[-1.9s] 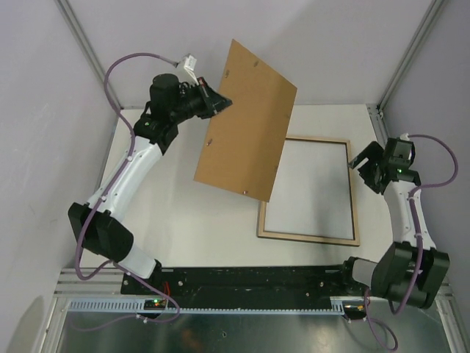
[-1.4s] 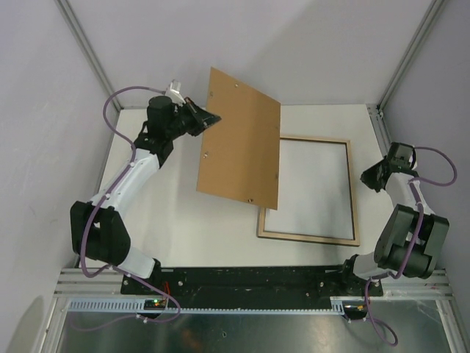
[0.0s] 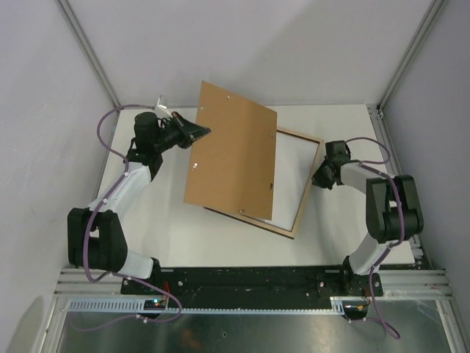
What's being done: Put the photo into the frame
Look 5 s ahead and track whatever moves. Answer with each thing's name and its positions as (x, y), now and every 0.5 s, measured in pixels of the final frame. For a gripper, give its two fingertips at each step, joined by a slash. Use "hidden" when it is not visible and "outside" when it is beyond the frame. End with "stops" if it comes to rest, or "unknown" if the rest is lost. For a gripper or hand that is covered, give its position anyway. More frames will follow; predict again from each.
brown backing board: (233, 152) (238, 160) (225, 152) (217, 150) (215, 153) (215, 160) (216, 166) (217, 170) (225, 175) (234, 179) (242, 182)
wooden picture frame: (265, 176) (261, 174) (261, 174) (261, 174) (258, 177) (252, 184) (248, 190) (245, 195) stops
robot's left gripper: (209, 130)/(209, 130) (217, 133)/(217, 133) (199, 128)/(199, 128) (193, 125)/(193, 125) (192, 126)/(192, 126) (193, 134)/(193, 134) (194, 148)/(194, 148) (191, 150)/(191, 150) (207, 157)/(207, 157) (213, 160)/(213, 160) (215, 163)/(215, 163)
robot's right gripper: (314, 183)/(314, 183) (317, 176)/(323, 180) (301, 177)/(312, 181) (299, 181)/(310, 185) (301, 187)/(305, 189) (296, 190)/(299, 190) (288, 193)/(291, 193) (285, 182)/(291, 183) (304, 180)/(304, 180) (304, 196)/(304, 196) (298, 198)/(298, 198)

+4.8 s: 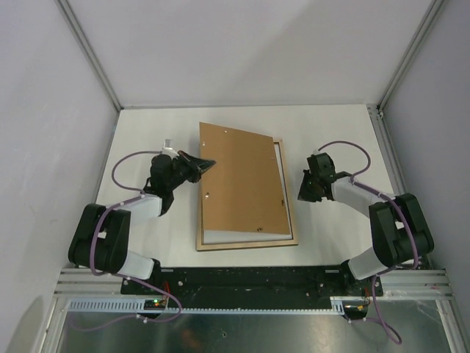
brown backing board: (241, 182) (243, 183) (245, 185) (245, 188) (245, 188) (244, 189) (244, 190) (244, 191) (244, 192) stops
robot's left gripper: (214, 162)/(214, 162) (216, 164)/(216, 164) (218, 165)/(218, 165) (218, 168)/(218, 168) (219, 170)/(219, 170) (217, 174)/(222, 168) (211, 177)/(222, 170) (210, 178)/(226, 173) (205, 181)/(225, 179) (204, 180)/(226, 179) (201, 176)/(222, 173)

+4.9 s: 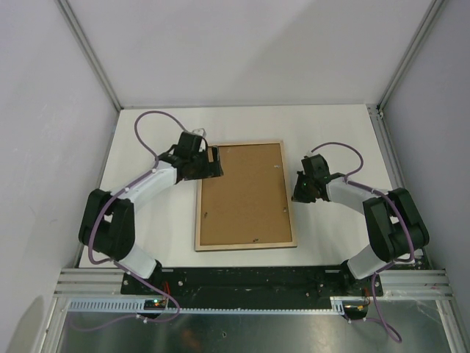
robot's left gripper: (201, 176)/(222, 173) (198, 183)/(215, 179) (193, 189)/(204, 186) (196, 191)/(203, 189) stops
robot's right gripper: (292, 199)/(292, 199) (292, 197)/(293, 197) (283, 200)/(296, 202) (282, 205)/(295, 205) (281, 207)/(293, 207) (281, 209)/(292, 209) (282, 211)/(291, 211) (284, 211)/(290, 211) stops

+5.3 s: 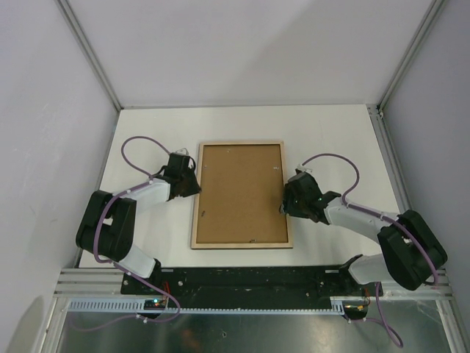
brown backing board: (242, 194) (243, 194) (244, 194) (244, 194) (244, 194) (244, 197) (243, 202) stops
wooden picture frame: (242, 195) (243, 194) (244, 194) (244, 194) (244, 194) (244, 197) (243, 203) stops
robot's left gripper: (197, 191)/(199, 190) (199, 191)/(202, 190) (200, 191)/(202, 191) (200, 191)/(202, 191) (200, 191)/(202, 191) (199, 191)/(201, 191) (198, 196)/(200, 195) (194, 173)/(200, 171) stops
robot's right gripper: (281, 209)/(293, 211) (281, 174)/(298, 178) (274, 165)/(292, 168) (276, 167)/(290, 167) (280, 164)/(288, 163) (284, 164)/(287, 164) (286, 179)/(292, 180) (285, 181)/(298, 182) (282, 181)/(297, 181) (280, 183)/(295, 182) (281, 180)/(290, 180)

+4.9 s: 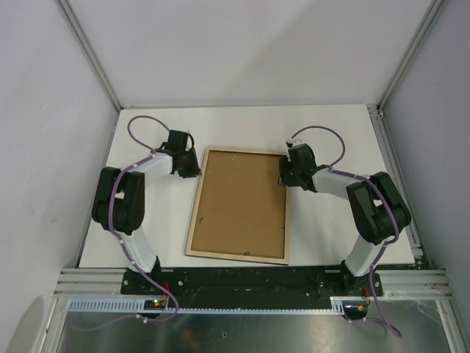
robot's right gripper: (280, 181)/(291, 181) (279, 177)/(291, 177) (278, 174)/(289, 174) (284, 172)/(288, 172) (283, 172)/(292, 174) (280, 174)/(291, 175) (283, 174)/(288, 174) (285, 174)/(288, 174) (280, 176)/(292, 178) (281, 188)/(290, 188) (287, 190)/(288, 190)

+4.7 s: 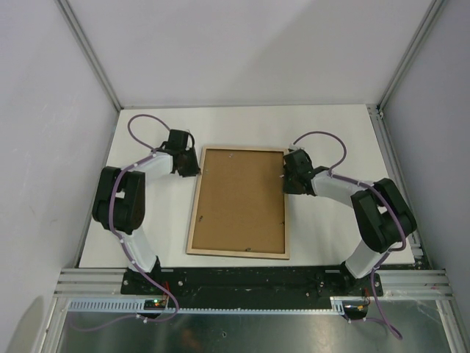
robot's left gripper: (197, 174)/(200, 173) (193, 176)/(206, 173) stops

